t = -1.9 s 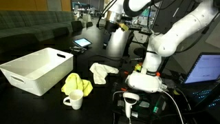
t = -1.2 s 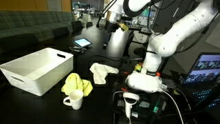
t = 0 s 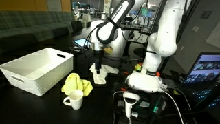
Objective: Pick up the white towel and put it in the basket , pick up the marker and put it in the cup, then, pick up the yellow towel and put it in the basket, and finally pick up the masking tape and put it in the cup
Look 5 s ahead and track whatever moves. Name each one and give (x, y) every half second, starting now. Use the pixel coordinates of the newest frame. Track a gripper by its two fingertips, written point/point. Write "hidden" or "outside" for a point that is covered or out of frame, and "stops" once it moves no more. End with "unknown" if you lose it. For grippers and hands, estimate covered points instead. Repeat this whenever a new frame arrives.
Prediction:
white towel: (102, 72) (102, 72) (102, 72) (102, 72) (102, 72) (102, 73) (102, 73) (102, 71) (98, 68) (92, 59) (85, 46)
gripper: (100, 68)/(98, 73) (100, 77)/(98, 82) (100, 79)/(98, 84) (99, 78)/(96, 84) (98, 81)/(94, 87) (98, 82)/(94, 87) (97, 83)/(95, 84) (92, 73)/(92, 73) (90, 57)/(90, 57) (90, 38)/(89, 38) (87, 18)/(87, 19)

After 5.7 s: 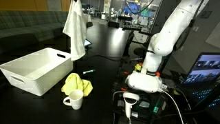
white towel: (76, 30) (60, 28) (46, 29) (46, 44) (47, 59) (47, 69) stops
gripper: (76, 0)/(75, 0) outside outside (46, 4)/(38, 4) (60, 18)/(52, 21) (75, 38)/(72, 43) (89, 59)/(88, 64) (96, 67)/(96, 73) (93, 64)/(94, 71) (88, 67)/(90, 73) (88, 71)/(90, 77)

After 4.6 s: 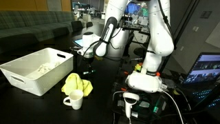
green marker: (89, 72) (89, 72) (89, 72) (89, 72) (89, 72) (89, 71) (89, 70) (89, 70) (88, 70) (80, 72) (72, 80)
gripper: (88, 68)/(90, 74) (88, 71)/(90, 77) (87, 70)/(88, 75) (86, 70)/(88, 75) (86, 70)/(88, 75) (86, 71)/(87, 73) (86, 71)/(87, 72) (86, 71)/(86, 72) (85, 70)/(85, 71) (76, 72)/(77, 74) (67, 80)/(68, 82)

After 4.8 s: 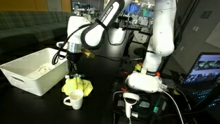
green marker: (75, 76) (67, 85) (57, 95) (66, 95) (70, 93) (72, 92) (75, 96) (75, 97) stops
gripper: (70, 76)/(71, 78) (61, 86)/(62, 88) (51, 95)/(52, 98) (59, 95)/(60, 98) (66, 92)/(67, 94) (67, 90)/(67, 92) (69, 88)/(72, 94) (74, 76)/(78, 86) (80, 75)/(82, 84) (87, 73)/(88, 80) (83, 74)/(84, 81)

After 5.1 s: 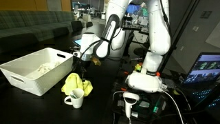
yellow towel: (77, 85) (77, 85) (77, 85) (77, 85) (77, 84) (80, 78) (84, 69) (85, 61) (83, 55) (81, 49) (71, 44)
black tape roll with orange core: hidden hidden hidden hidden hidden hidden hidden (86, 74) (87, 72) (89, 70) (86, 71)
gripper: (82, 75)/(83, 82) (82, 79)/(83, 85) (85, 82)/(86, 87) (86, 81)/(86, 87) (85, 83)/(85, 87) (86, 79)/(86, 80) (89, 64)/(88, 65) (90, 51)/(89, 52) (87, 45)/(86, 46) (84, 36)/(83, 37) (78, 29)/(77, 29)

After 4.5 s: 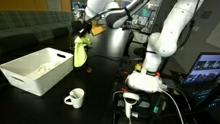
yellow towel: (81, 49) (72, 44) (63, 39) (54, 35) (47, 48) (47, 68) stops
black tape roll with orange core: (89, 70) (87, 71) (84, 71) stops
gripper: (84, 37)/(83, 37) (78, 29)/(77, 30) (66, 22)/(65, 22) (55, 19)/(54, 19) (47, 26)/(46, 26) (51, 30)/(45, 33) (68, 44)/(63, 50) (84, 60)/(80, 65) (88, 67)/(81, 70) (86, 68)/(79, 71) (86, 69)/(78, 72)

